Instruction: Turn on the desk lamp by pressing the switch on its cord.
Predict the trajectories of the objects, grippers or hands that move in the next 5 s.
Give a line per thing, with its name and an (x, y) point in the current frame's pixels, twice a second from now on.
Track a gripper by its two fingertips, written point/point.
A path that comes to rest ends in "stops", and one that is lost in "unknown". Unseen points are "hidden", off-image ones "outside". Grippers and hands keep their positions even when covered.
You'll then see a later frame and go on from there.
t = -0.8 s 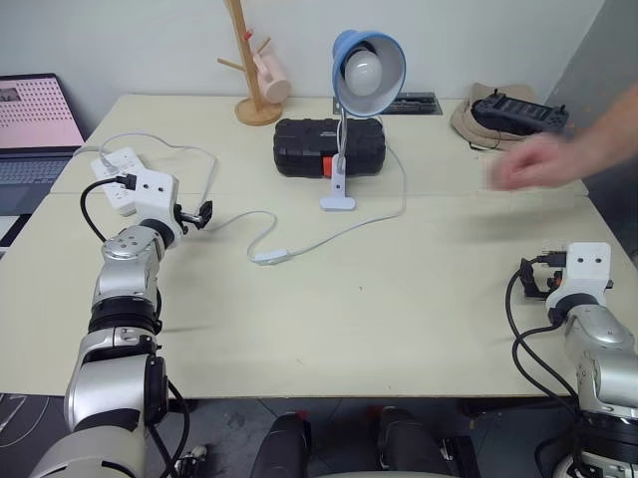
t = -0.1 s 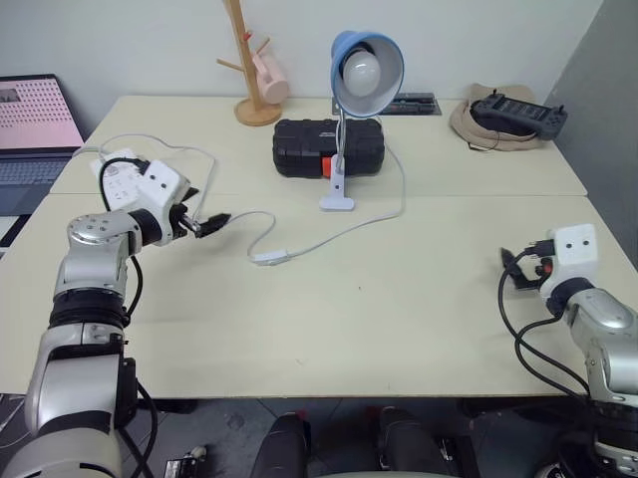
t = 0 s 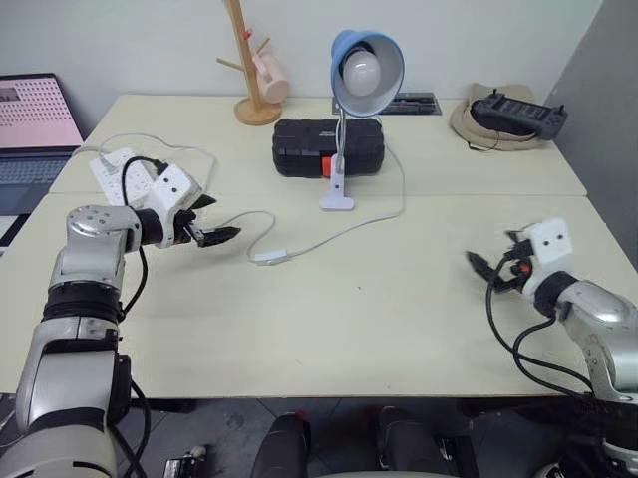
white inline cord switch: (271, 257) (271, 257) (271, 257) (284, 253) (306, 262) (318, 272) (318, 272) (321, 269) (356, 226) (378, 224) (384, 221)
left gripper: (241, 229)/(216, 200) (255, 244)/(240, 221) (268, 258)/(264, 241) (283, 262)/(281, 248) (304, 271)/(300, 258) (315, 280)/(312, 265) (313, 280)/(313, 264) (315, 276)/(316, 260) (350, 236)/(346, 228) (372, 237)/(369, 232) (377, 236)/(375, 232)
right gripper: (466, 251)/(505, 232) (435, 273)/(468, 247) (405, 294)/(431, 262) (395, 297)/(419, 265) (395, 294)/(420, 265) (395, 297)/(420, 267) (395, 296)/(421, 267) (396, 296)/(422, 267) (387, 286)/(406, 269) (379, 235)/(386, 230) (376, 221)/(379, 218)

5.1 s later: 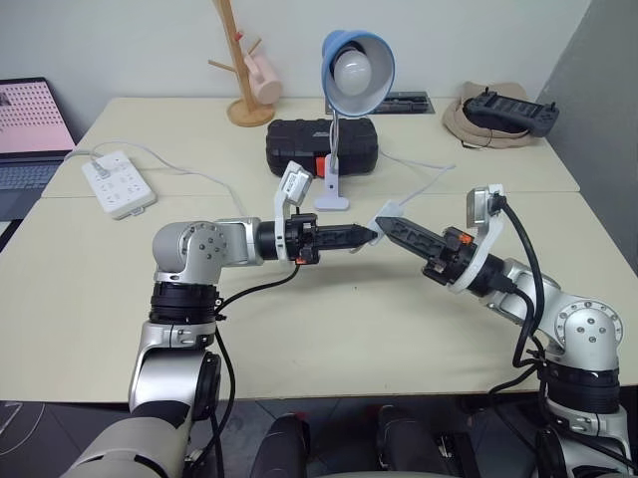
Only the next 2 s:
white inline cord switch: (384, 221) (381, 215) (364, 233) (348, 251) (335, 265)
left gripper: (378, 236)/(376, 232) (376, 230)/(373, 226) (359, 246)/(358, 237) (343, 261)/(342, 249) (329, 273)/(331, 252)
right gripper: (376, 220)/(379, 217) (380, 223)/(383, 220) (393, 252)/(405, 239) (405, 280)/(426, 257) (417, 305)/(445, 275)

